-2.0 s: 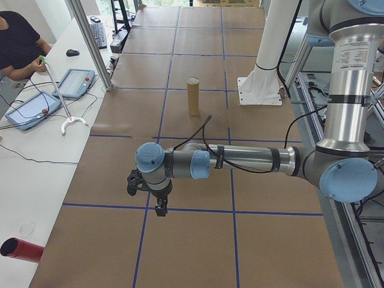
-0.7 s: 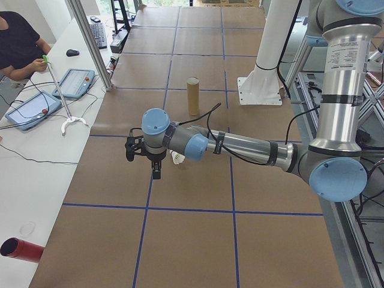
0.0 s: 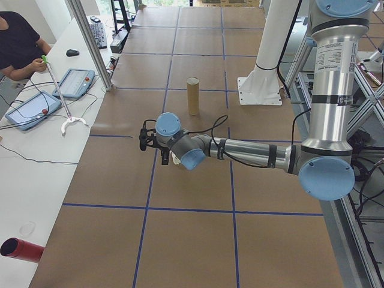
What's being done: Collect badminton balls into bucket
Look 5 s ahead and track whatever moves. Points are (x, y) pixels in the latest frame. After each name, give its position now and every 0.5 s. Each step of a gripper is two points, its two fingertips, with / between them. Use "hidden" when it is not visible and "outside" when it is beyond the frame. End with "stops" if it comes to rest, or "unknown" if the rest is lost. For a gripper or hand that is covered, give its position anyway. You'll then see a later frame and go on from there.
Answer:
black robot gripper: (165, 165)/(166, 161) (174, 171)/(174, 166) (180, 174)/(181, 168) (180, 169)/(181, 162) (179, 163)/(181, 157) (180, 163)/(181, 158) (180, 164)/(182, 159) (180, 151)/(181, 147) (180, 133)/(181, 130) (179, 115)/(180, 112) (180, 98)/(181, 95)

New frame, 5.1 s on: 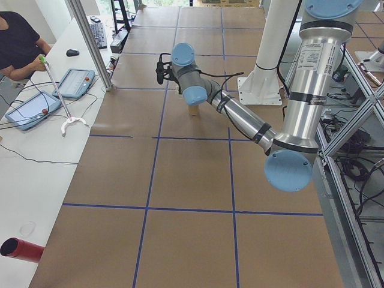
white badminton shuttlecock: hidden hidden hidden (193, 59) (195, 62) (196, 64) (195, 66) (193, 67) (193, 69) (194, 72) (193, 75)
black robot gripper: (181, 94)/(182, 91) (184, 79)/(186, 77) (188, 65)/(190, 63) (192, 59)/(194, 57) (195, 63)/(197, 60) (196, 65)/(198, 63) (195, 67)/(197, 64) (194, 68)/(197, 65) (195, 70)/(197, 67) (193, 69)/(197, 66) (188, 65)/(193, 62)

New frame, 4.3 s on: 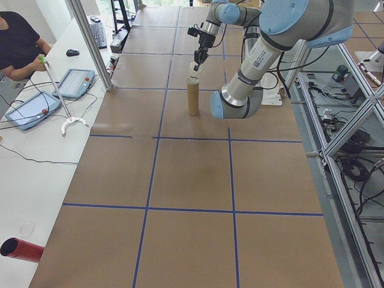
white badminton shuttlecock: (194, 70) (194, 74) (193, 77) stops
black robot gripper: (196, 71)/(198, 67) (191, 67)/(195, 64) (186, 63)/(191, 60) (178, 63)/(185, 59) (158, 81)/(159, 76) (142, 106)/(139, 101) (138, 142)/(135, 137) (147, 180)/(148, 176) (157, 218)/(162, 215) (159, 221)/(161, 217) (156, 220)/(158, 216)

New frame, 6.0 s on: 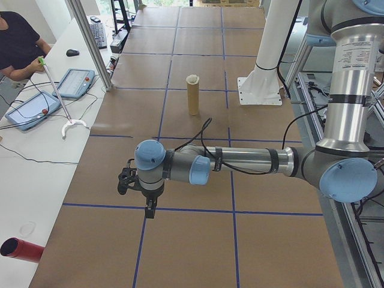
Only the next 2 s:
black robot gripper: (149, 218)/(151, 215) (152, 220)/(154, 216) (155, 221)/(157, 218) (158, 223)/(159, 219) (161, 224)/(162, 220)

